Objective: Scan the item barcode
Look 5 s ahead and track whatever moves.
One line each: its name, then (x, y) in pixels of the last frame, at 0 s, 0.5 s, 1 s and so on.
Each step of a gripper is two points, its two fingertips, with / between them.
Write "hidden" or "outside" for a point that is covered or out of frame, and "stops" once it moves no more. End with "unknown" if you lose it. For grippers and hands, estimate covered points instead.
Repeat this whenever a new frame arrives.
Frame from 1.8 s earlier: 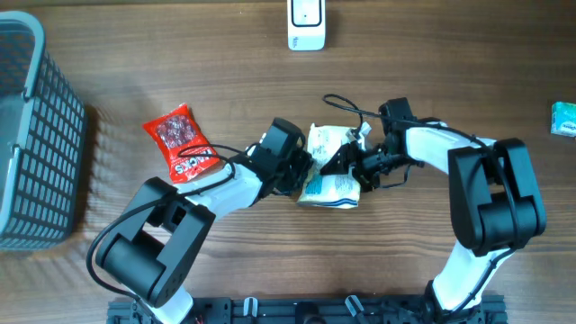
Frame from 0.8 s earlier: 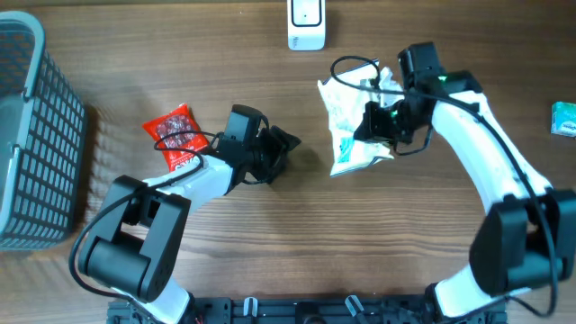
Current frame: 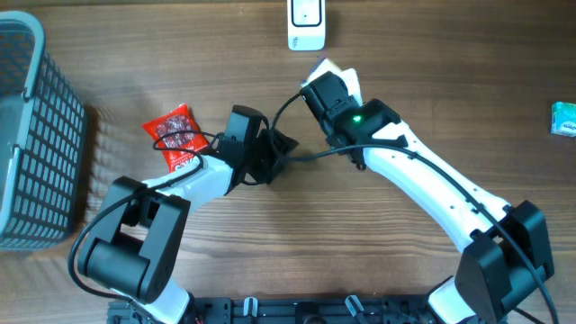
white and yellow snack bag: (342, 101) (362, 104) (371, 115) (369, 118) (372, 114) (369, 114) (370, 114) (362, 114) (322, 113) (282, 110) (281, 111)
robot's left gripper: (283, 164)/(296, 145) (282, 165)/(297, 140) (281, 165)/(298, 138) (281, 165)/(298, 138) (294, 161)/(314, 139) (307, 95)/(335, 75) (327, 108)/(355, 88) (341, 106)/(341, 106) (282, 106)/(282, 106) (265, 100)/(265, 100) (253, 103)/(253, 103)
robot's right gripper: (359, 118)/(361, 118) (367, 118)/(377, 116) (335, 131)/(370, 122) (304, 146)/(335, 141) (321, 141)/(363, 137) (365, 123)/(407, 131) (364, 125)/(405, 134) (364, 126)/(406, 134) (313, 132)/(351, 115) (274, 140)/(309, 113) (265, 140)/(298, 116)

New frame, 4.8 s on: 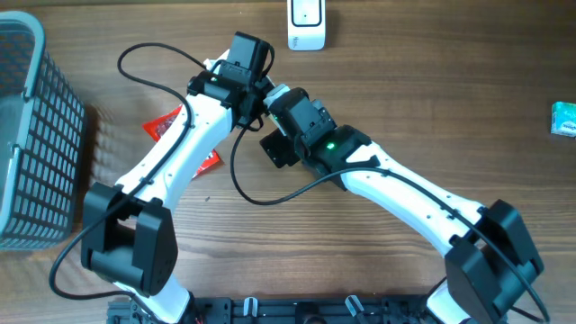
white and yellow snack bag: (281, 110) (281, 113) (275, 120) (272, 125) (272, 125) (271, 126) (269, 127) (273, 124) (293, 99) (310, 80) (347, 57)
robot's left gripper: (262, 100)/(262, 100) (241, 97)/(241, 97) (245, 96)/(245, 96) (196, 114)/(209, 94) (210, 132)/(235, 100) (222, 133)/(237, 115) (235, 129)/(242, 122) (228, 131)/(240, 119) (169, 120)/(192, 84) (163, 121)/(186, 85) (163, 121)/(186, 85)
robot's right gripper: (271, 140)/(305, 115) (281, 134)/(319, 115) (269, 123)/(307, 106) (281, 126)/(316, 106) (302, 118)/(339, 117) (290, 119)/(317, 128) (278, 123)/(296, 132) (288, 131)/(289, 131) (310, 92)/(311, 91) (318, 90)/(319, 89) (369, 70)/(371, 70)

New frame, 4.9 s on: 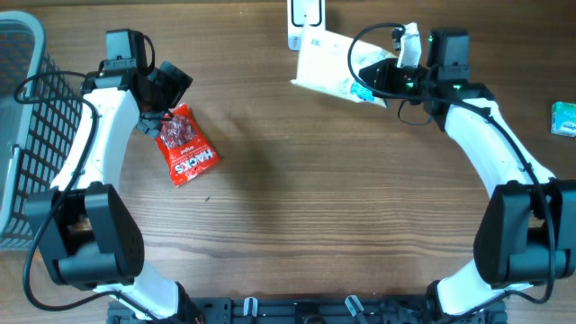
white and yellow snack bag: (342, 67) (369, 14) (341, 19) (308, 22) (461, 38) (534, 66) (559, 83) stops
robot's right gripper: (360, 73)/(361, 73) (371, 2)/(373, 1) (337, 28)/(337, 27) (303, 34)/(303, 34) (443, 27)/(444, 27) (558, 99)/outside (482, 73)/(508, 65) (449, 92)/(472, 71) (417, 102)/(454, 86) (349, 82)/(385, 93) (348, 84)/(380, 103)

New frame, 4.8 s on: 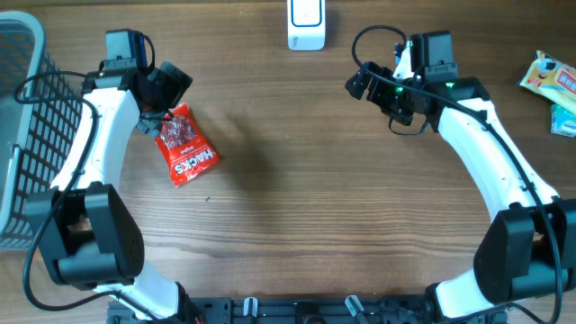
red Hacks candy packet: (182, 143) (182, 143) (182, 143) (182, 143) (185, 144) (198, 141) (210, 137) (215, 136) (214, 136) (222, 132) (240, 121)
robot's left gripper: (163, 121)/(186, 86) (163, 121)/(186, 86) (163, 121)/(186, 85) (163, 115)/(186, 80) (169, 149)/(196, 115) (154, 166)/(181, 135) (206, 157)/(224, 137) (206, 139)/(241, 118) (157, 133)/(189, 108) (186, 140)/(214, 115) (230, 162)/(261, 145)

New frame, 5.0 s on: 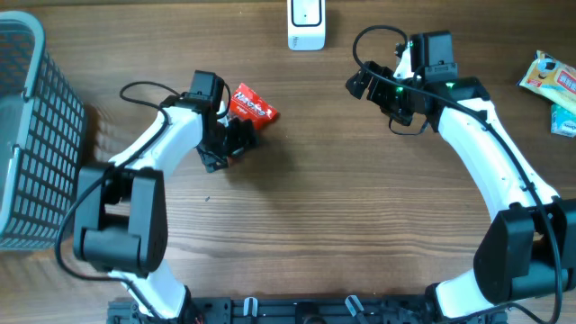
red Hacks candy packet: (240, 121) (249, 124) (258, 128) (266, 132) (264, 131) stops
robot's left gripper: (230, 162)/(261, 145) (198, 103)/(222, 91) (236, 134)/(257, 124) (266, 147)/(289, 139) (122, 131)/(160, 100) (78, 179)/(103, 133) stops
robot's right gripper: (348, 84)/(380, 104) (348, 84)/(380, 104) (348, 84)/(380, 104) (348, 84)/(380, 104) (348, 84)/(380, 104) (348, 84)/(380, 104) (348, 82)/(377, 109) (245, 148)/(283, 131) (219, 153)/(253, 126) (244, 154)/(267, 125) (263, 137)/(272, 126)

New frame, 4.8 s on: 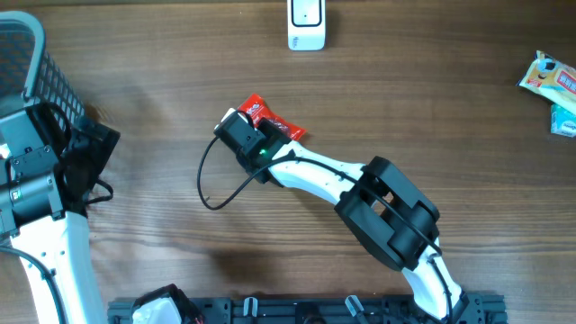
red Hacks candy packet: (264, 131) (255, 128) (251, 136) (272, 177) (308, 173) (312, 173) (332, 173) (352, 173) (358, 178) (363, 183) (364, 184)
robot's right gripper: (254, 145)/(267, 127) (274, 131)/(277, 128) (251, 139)/(254, 139) (284, 174)/(288, 176) (312, 159)/(342, 166) (289, 173)/(297, 172) (320, 178)/(320, 178) (340, 152)/(341, 151) (362, 188)/(362, 188) (367, 211)/(369, 211) (334, 169)/(378, 168)

